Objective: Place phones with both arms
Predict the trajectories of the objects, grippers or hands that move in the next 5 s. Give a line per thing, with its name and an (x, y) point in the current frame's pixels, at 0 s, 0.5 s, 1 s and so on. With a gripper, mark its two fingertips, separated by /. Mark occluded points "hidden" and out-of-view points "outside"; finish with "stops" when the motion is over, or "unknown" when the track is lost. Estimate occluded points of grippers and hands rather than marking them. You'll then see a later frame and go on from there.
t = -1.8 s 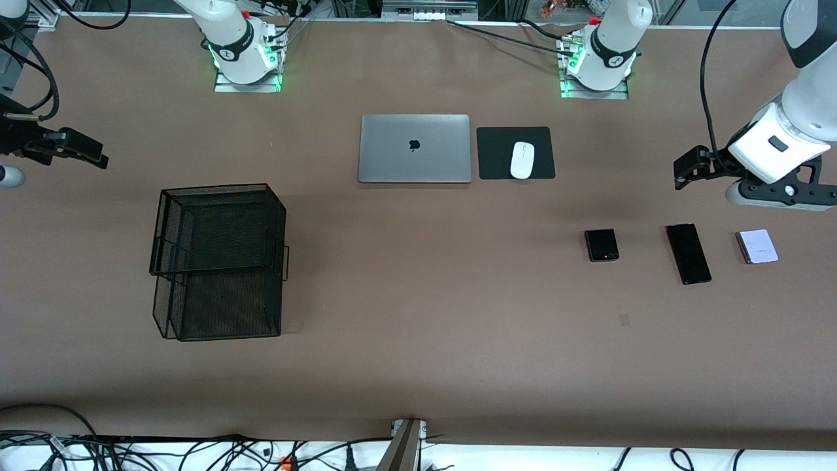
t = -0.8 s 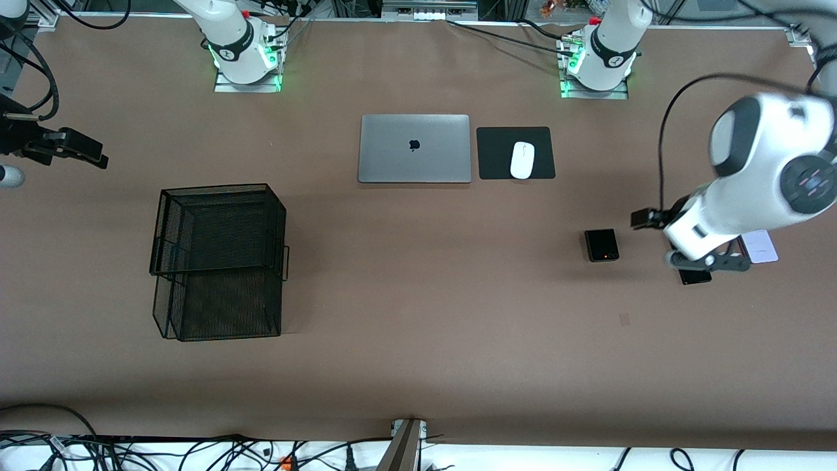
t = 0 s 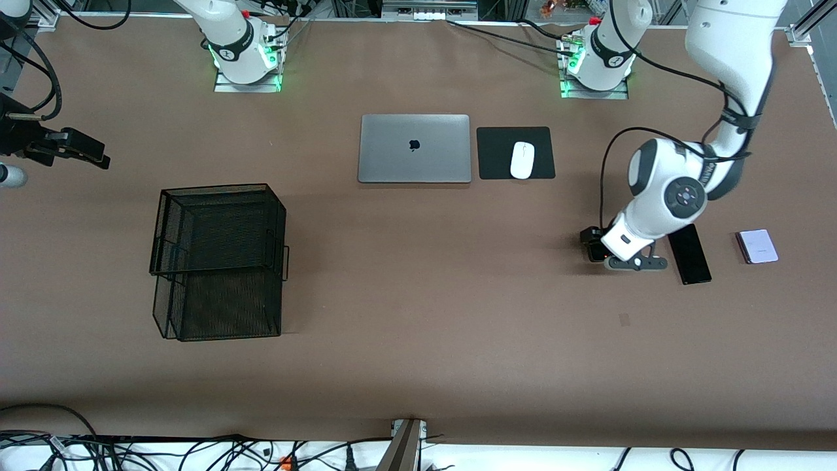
small square black phone: (602, 245) (598, 244) (594, 243) (591, 242) hidden hidden (425, 239) stops
robot's left gripper: (586, 242)/(620, 243) (582, 241)/(615, 241) (582, 243)/(613, 242) (559, 230)/(588, 233) (467, 215)/(498, 221) (414, 233)/(441, 235) (424, 235)/(460, 236) (528, 245)/(569, 250) (651, 237)/(697, 246) (703, 244)/(750, 248) (713, 263)/(752, 262)
robot's right gripper: (55, 161)/(105, 164) (55, 162)/(106, 165) (55, 162)/(106, 165) (54, 162)/(105, 165) (54, 162)/(104, 165) (54, 162)/(104, 165) (56, 162)/(106, 166) (153, 193)/(202, 193) (337, 204)/(380, 207) (403, 220)/(440, 223) (405, 235)/(439, 238)

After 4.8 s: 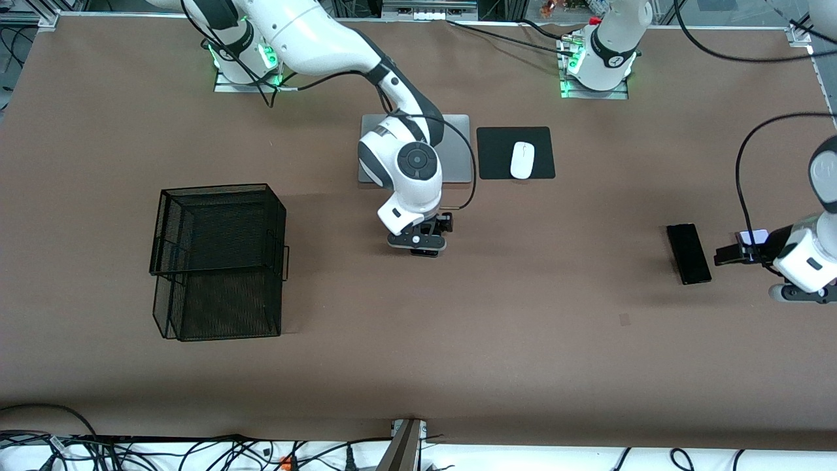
small square black phone: (425, 239) (425, 239) (427, 241) (398, 241) hidden hidden hidden (186, 232) stops
long black smartphone: (688, 254) (688, 254) (688, 254) (688, 254) (689, 255) (634, 251) (556, 245) (480, 239) (458, 235) (436, 232) (435, 232)
robot's left gripper: (717, 261)/(759, 261) (701, 265)/(737, 263) (682, 260)/(716, 258) (675, 258)/(707, 256) (676, 258)/(703, 256) (674, 269)/(702, 270) (625, 277)/(656, 286) (462, 233)/(492, 242) (421, 226)/(449, 229) (424, 235)/(458, 236) (560, 262)/(599, 259)
robot's right gripper: (403, 231)/(437, 234) (409, 236)/(442, 238) (415, 236)/(443, 238) (394, 230)/(425, 235) (286, 227)/(323, 229) (166, 213)/(200, 209) (166, 225)/(197, 220) (155, 236)/(195, 230) (134, 230)/(177, 225) (138, 228)/(181, 228) (168, 227)/(210, 229)

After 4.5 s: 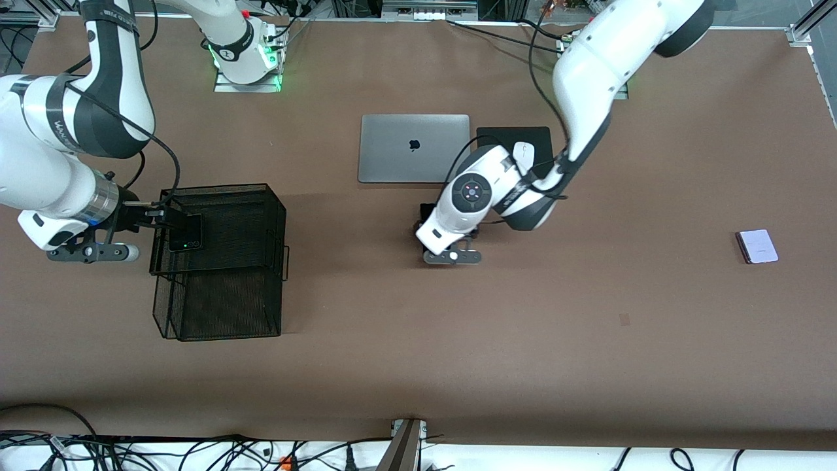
long black smartphone: (435, 232) (435, 232) (435, 232) (435, 232) (435, 232) (436, 232) (433, 233) (389, 237) (264, 243) (249, 232) (245, 229)
lavender folded phone: (757, 246) (757, 246) (757, 246) (757, 246) (757, 246) (757, 244) (754, 244) (664, 250) (493, 234) hidden (432, 224)
robot's left gripper: (426, 235)/(459, 236) (564, 263)/(603, 260) (697, 265)/(736, 258) (754, 253)/(790, 248) (737, 251)/(769, 247) (739, 248)/(768, 246) (739, 246)/(773, 250) (650, 251)/(681, 259) (479, 238)/(510, 244) (418, 227)/(446, 229) (442, 247)/(478, 245)
robot's right gripper: (138, 228)/(182, 228) (169, 227)/(212, 229) (246, 234)/(287, 237) (374, 220)/(412, 225) (418, 216)/(452, 219) (419, 221)/(452, 223) (422, 222)/(449, 224) (378, 216)/(411, 220) (244, 225)/(278, 226) (224, 217)/(255, 215) (214, 221)/(252, 218)

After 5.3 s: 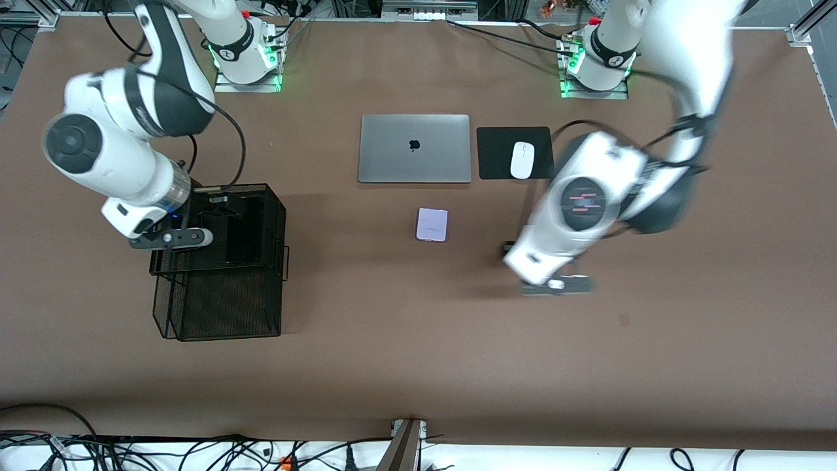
lavender folded phone: (432, 224) (432, 224) (432, 224) (432, 224) (432, 224) (430, 224) (413, 228) (329, 259) (246, 290) (200, 307) (208, 305)
robot's left gripper: (512, 257)/(554, 255) (620, 226)/(669, 229) (705, 181)/(760, 184) (710, 165)/(767, 168) (710, 166)/(766, 169) (723, 164)/(780, 165) (733, 162)/(791, 163) (733, 162)/(792, 163) (729, 158)/(787, 159) (722, 157)/(780, 160) (722, 157)/(780, 160)
robot's right gripper: (197, 218)/(238, 216) (285, 204)/(328, 205) (392, 202)/(430, 208) (413, 209)/(446, 217) (414, 216)/(446, 224) (415, 222)/(443, 228) (390, 215)/(423, 223) (259, 249)/(297, 249) (168, 290)/(205, 284) (192, 304)/(225, 299) (195, 301)/(232, 298)

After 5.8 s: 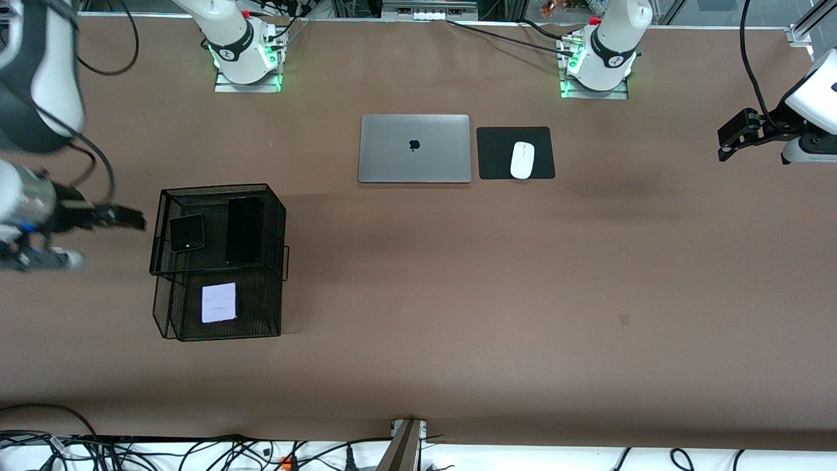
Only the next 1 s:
robot's right gripper: (94, 223)/(141, 224) (52, 167)/(102, 171) (55, 162)/(107, 165)

